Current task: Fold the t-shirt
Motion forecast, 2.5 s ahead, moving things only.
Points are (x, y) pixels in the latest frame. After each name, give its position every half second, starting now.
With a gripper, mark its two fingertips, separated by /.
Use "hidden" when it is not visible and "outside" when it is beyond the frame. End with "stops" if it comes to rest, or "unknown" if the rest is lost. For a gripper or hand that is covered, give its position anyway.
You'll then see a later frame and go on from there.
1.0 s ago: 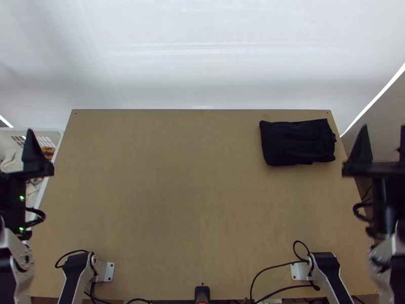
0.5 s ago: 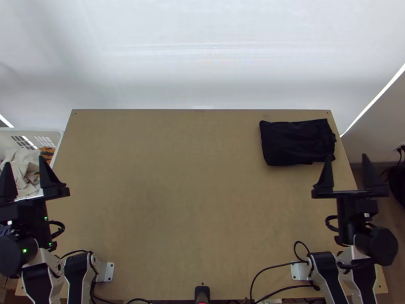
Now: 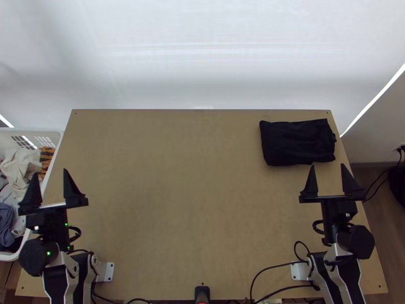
robot's left gripper: (53, 170)/(53, 170) (68, 175)/(68, 175) (77, 182)/(77, 182) stops
robot's right gripper: (327, 163)/(327, 163) (322, 175)/(322, 175) (318, 182)/(318, 182) stops

